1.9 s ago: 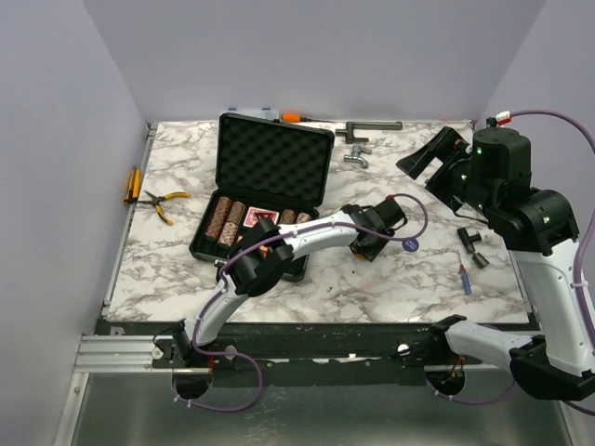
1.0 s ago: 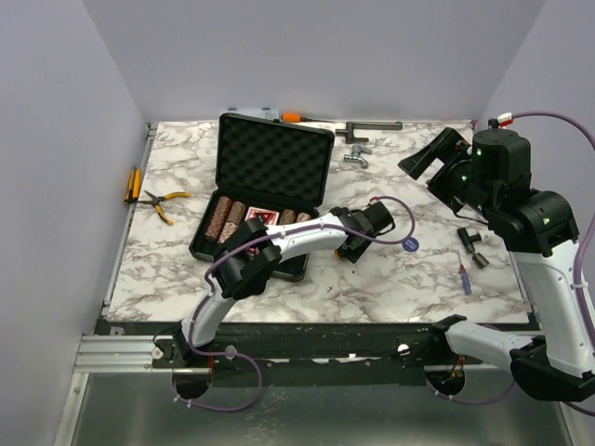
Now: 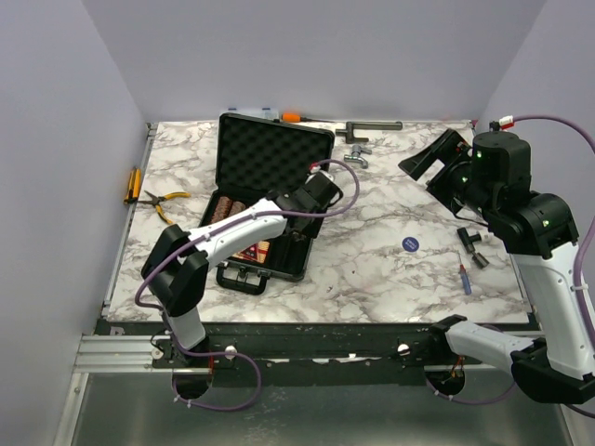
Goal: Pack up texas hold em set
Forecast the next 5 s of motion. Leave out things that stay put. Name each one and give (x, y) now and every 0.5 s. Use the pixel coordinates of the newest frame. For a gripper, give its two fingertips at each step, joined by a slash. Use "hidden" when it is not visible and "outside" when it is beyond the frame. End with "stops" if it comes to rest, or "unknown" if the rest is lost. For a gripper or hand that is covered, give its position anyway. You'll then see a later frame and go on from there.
robot's left gripper: (298, 224)/(311, 229) (272, 216)/(286, 218) (261, 213)/(274, 214) (257, 216)/(271, 216) (255, 216)/(273, 216) (249, 211)/(276, 212) (234, 219)/(263, 220) (215, 242)/(247, 245) (207, 246)/(239, 247) stops
robot's right gripper: (404, 163)/(429, 185) (401, 164)/(426, 186) (402, 164)/(426, 187) (402, 165)/(427, 188) (402, 166)/(426, 189) (402, 167)/(427, 190) (392, 192)/(422, 213) (393, 225)/(424, 241) (406, 236)/(433, 254) (404, 241)/(426, 255) (405, 237)/(423, 249)

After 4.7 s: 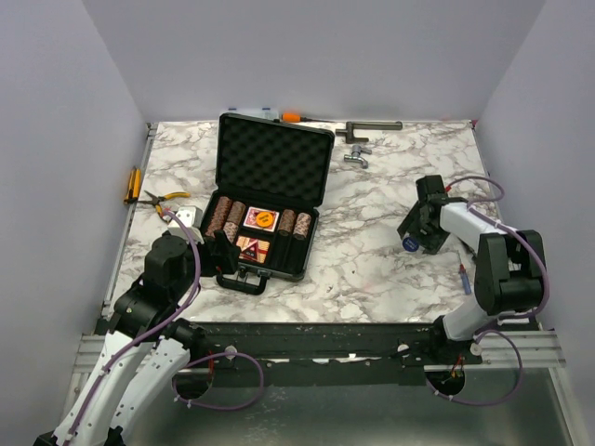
blue small blind button: (410, 244) (410, 244) (410, 244) (410, 244) (409, 244) (375, 238) (334, 231) (324, 229) stops
robot's left gripper: (206, 246)/(238, 247) (206, 246)/(238, 247) (206, 246)/(238, 247) (205, 246)/(238, 246) (204, 246)/(237, 246) (204, 246)/(237, 246) (204, 246)/(237, 246) (229, 240)/(259, 243) (302, 213)/(327, 228) (330, 218)/(350, 233) (328, 226)/(351, 239)
robot's right gripper: (405, 237)/(424, 251) (406, 238)/(423, 249) (405, 239)/(423, 249) (406, 241)/(419, 248) (405, 240)/(417, 246) (399, 239)/(410, 245) (396, 235)/(406, 241) (393, 224)/(407, 233) (409, 217)/(435, 236) (415, 227)/(441, 248) (415, 229)/(441, 250)

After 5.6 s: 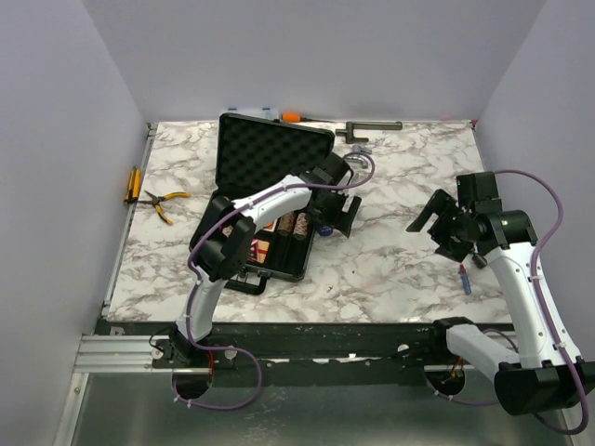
orange big blind button: (264, 219) hidden hidden hidden hidden hidden (230, 215) (230, 215) (230, 215) hidden hidden
black poker case: (262, 202) (248, 200) (234, 198) (226, 197) (226, 197) (226, 197) (226, 197) (226, 197) (226, 197) (223, 197) (219, 198)
robot's left gripper: (320, 226)/(345, 234) (294, 218)/(319, 227) (305, 225)/(329, 236) (307, 226)/(329, 235) (320, 225)/(340, 232) (323, 232)/(344, 239) (326, 254)/(347, 263) (322, 214)/(341, 214) (332, 227)/(332, 227) (313, 232)/(313, 232) (317, 226)/(317, 226)

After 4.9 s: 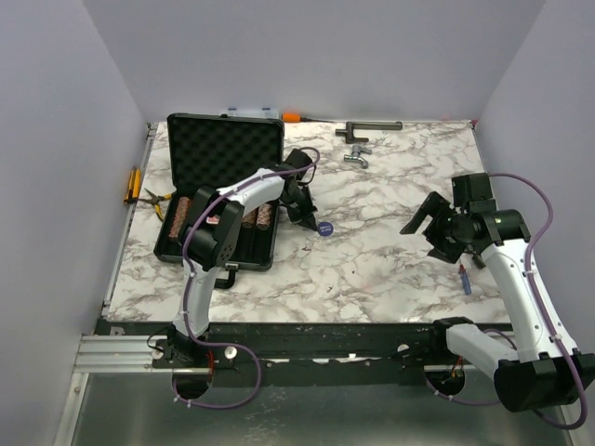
blue small blind button: (324, 229) (324, 229) (324, 229) (324, 229) (324, 230) (323, 244) (323, 269) (323, 276) hidden (323, 276) (323, 276)
black poker case: (219, 198) (215, 203) (209, 211) (213, 202) stops
robot's left gripper: (315, 227)/(315, 227) (308, 235)/(308, 235) (287, 220)/(287, 220) (283, 198)/(283, 198) (284, 216)/(284, 216) (277, 250)/(277, 250) (268, 258)/(297, 264) (291, 258)/(316, 269) (311, 266)/(333, 279) (315, 270)/(333, 282) (317, 270)/(331, 279)
robot's right gripper: (403, 231)/(429, 252) (387, 215)/(408, 232) (338, 211)/(357, 219) (327, 215)/(341, 221) (323, 217)/(330, 220) (325, 236)/(331, 236) (324, 262)/(331, 262) (339, 208)/(361, 210) (380, 230)/(407, 240) (386, 240)/(411, 253) (386, 242)/(411, 256)

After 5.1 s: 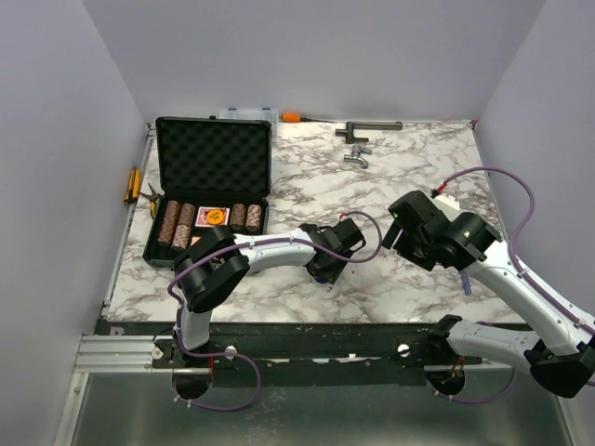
blue small blind button: (323, 276) (322, 277) (322, 282) (322, 281) (322, 281) hidden hidden (208, 246) stops
robot's left gripper: (318, 271)/(330, 279) (318, 271)/(330, 279) (318, 276)/(329, 284) (318, 275)/(329, 283) (316, 267)/(328, 275) (294, 246)/(308, 251) (246, 236)/(261, 238) (209, 236)/(223, 233) (199, 246)/(213, 242) (198, 245)/(214, 240) (197, 242)/(218, 236)
robot's right gripper: (386, 242)/(411, 256) (384, 230)/(416, 247) (378, 198)/(411, 217) (378, 197)/(411, 216) (384, 188)/(418, 207) (390, 181)/(424, 200) (390, 183)/(425, 202) (388, 185)/(422, 204) (387, 187)/(421, 206) stops

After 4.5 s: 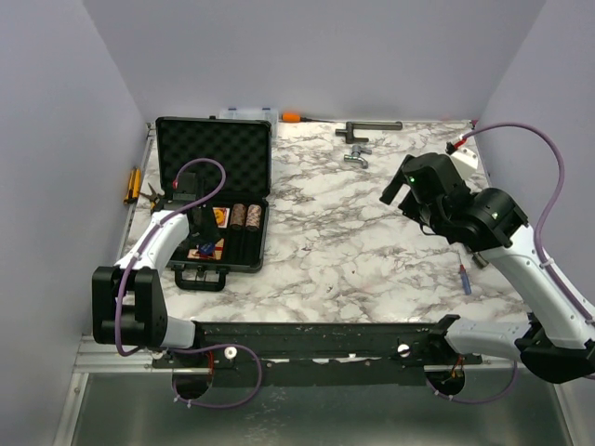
orange big blind button: (215, 216) (215, 216) hidden hidden hidden hidden hidden hidden (296, 232) stops
blue small blind button: (206, 248) (206, 248) (206, 248) hidden (215, 251) (259, 260) (284, 264) hidden (284, 264) stops
black poker case: (209, 200) (209, 200) (209, 200) (209, 200) (214, 202) (265, 210) (298, 215) stops
robot's left gripper: (198, 245)/(214, 240) (198, 241)/(218, 236) (243, 242)/(260, 242) (257, 257)/(271, 257) (263, 259)/(268, 260) (312, 272)/(316, 274) (338, 271)/(358, 285) (300, 259)/(327, 276) (242, 261)/(273, 268) (235, 267)/(265, 272) (227, 277)/(255, 281)
robot's right gripper: (387, 190)/(421, 209) (388, 191)/(422, 210) (386, 191)/(420, 210) (387, 193)/(421, 212) (387, 193)/(421, 212) (392, 186)/(426, 206) (387, 174)/(423, 192) (356, 144)/(393, 158) (352, 127)/(381, 140) (371, 123)/(385, 134) (361, 137)/(365, 142)

